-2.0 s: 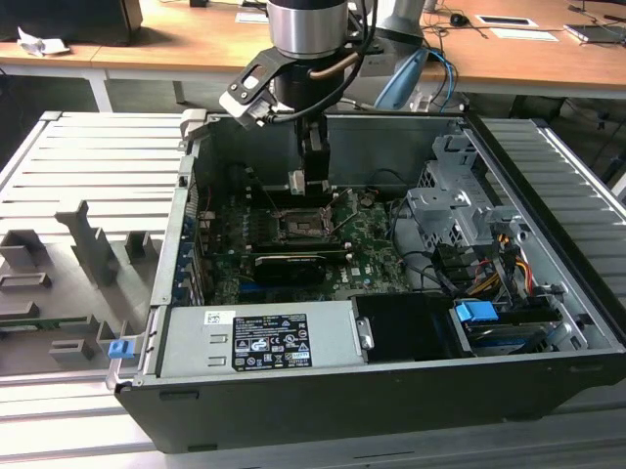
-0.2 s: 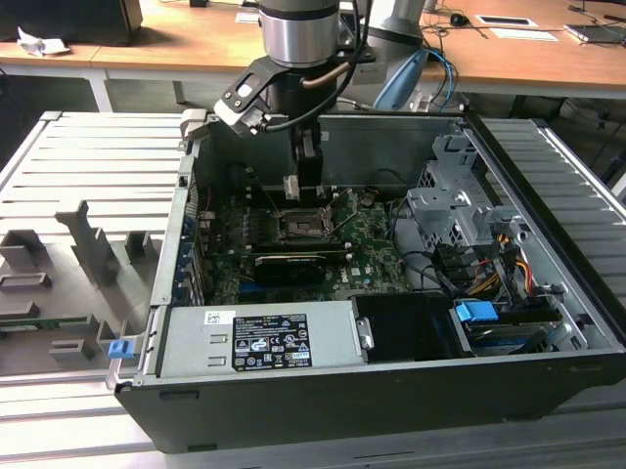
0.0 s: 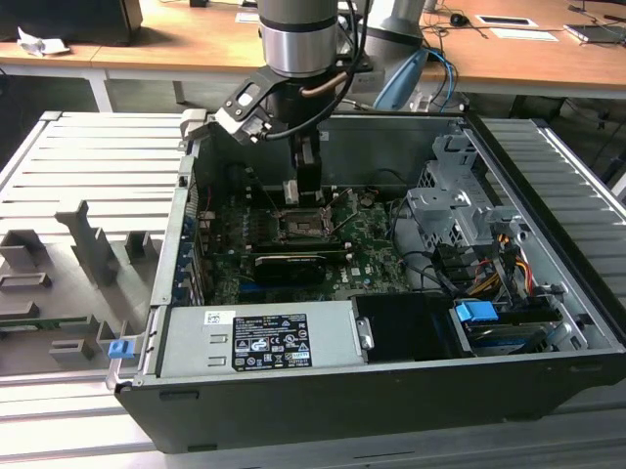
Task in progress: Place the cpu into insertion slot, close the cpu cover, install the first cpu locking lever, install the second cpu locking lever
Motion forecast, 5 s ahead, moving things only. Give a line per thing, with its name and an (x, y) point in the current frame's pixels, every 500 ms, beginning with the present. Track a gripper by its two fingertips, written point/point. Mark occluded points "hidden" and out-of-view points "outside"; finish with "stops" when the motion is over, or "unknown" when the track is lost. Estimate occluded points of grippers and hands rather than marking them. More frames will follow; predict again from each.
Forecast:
square silver CPU: (302, 191) (302, 195) (302, 200) (301, 203) (301, 207) (301, 208) (301, 209) (301, 210) stops
gripper: (307, 208)/(303, 186) (306, 212)/(303, 190) (306, 216)/(303, 195) (306, 221)/(302, 199) (305, 223)/(302, 202) (305, 223)/(302, 202) (305, 225)/(302, 203) (305, 227)/(302, 205) stops

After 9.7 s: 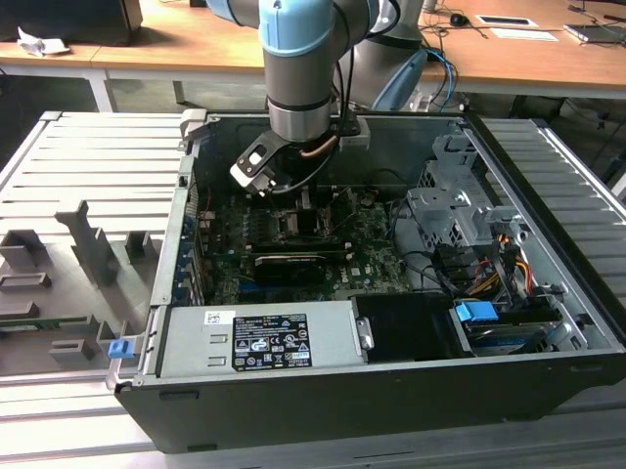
gripper: (306, 239)/(303, 219) (306, 240)/(303, 217) (307, 240)/(304, 217) (307, 239)/(304, 219) (307, 240)/(304, 217) (307, 236)/(305, 214) (306, 228)/(305, 223) (306, 225)/(306, 224) stops

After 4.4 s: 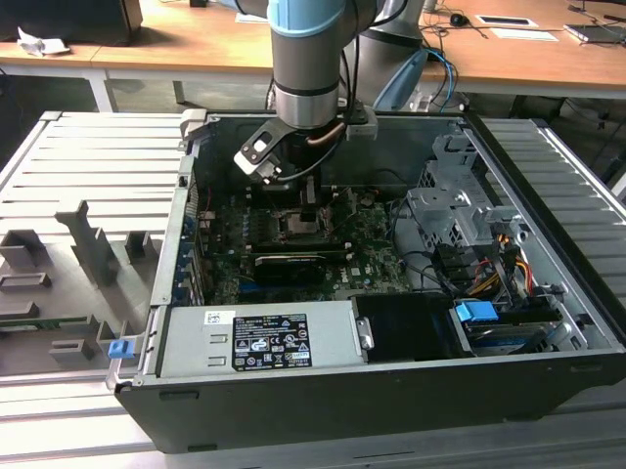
gripper: (308, 224)/(308, 223) (309, 224)/(309, 223) (310, 215)/(310, 215) (312, 211)/(312, 211) (313, 208)/(313, 208) (314, 203)/(314, 203) (320, 203)/(319, 203) (322, 201)/(322, 201) (326, 196)/(326, 195) (333, 195)/(333, 195) (341, 195)/(341, 194)

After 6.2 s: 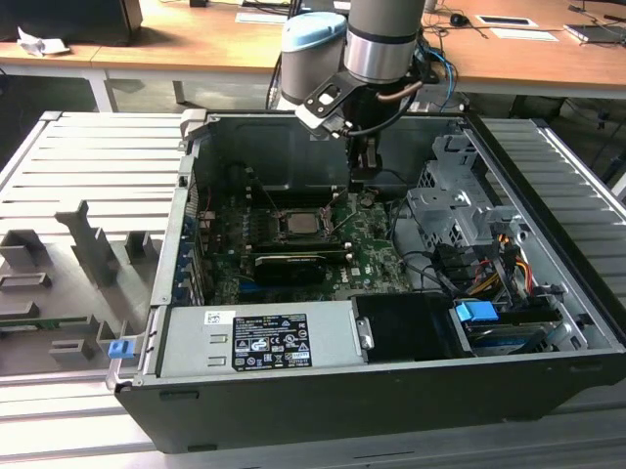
gripper: (355, 194)/(355, 194) (360, 194)/(360, 194) (367, 194)/(367, 194) (371, 194)/(371, 194) stops

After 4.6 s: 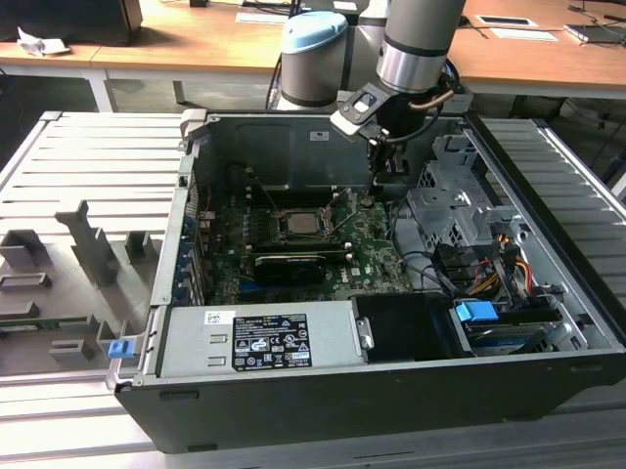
metal CPU socket cover: (340, 210) (340, 210) (340, 210) (340, 210) (332, 213) (324, 216) (316, 219) (308, 222) stops
gripper: (374, 197)/(374, 197) (374, 197)/(374, 196) (374, 197)/(374, 196) (374, 198)/(373, 198) (368, 202)/(368, 202) (358, 203)/(358, 203) (340, 205)/(340, 205) (322, 207)/(322, 207) (317, 212)/(317, 212) (314, 214)/(314, 214) (309, 215)/(309, 214)

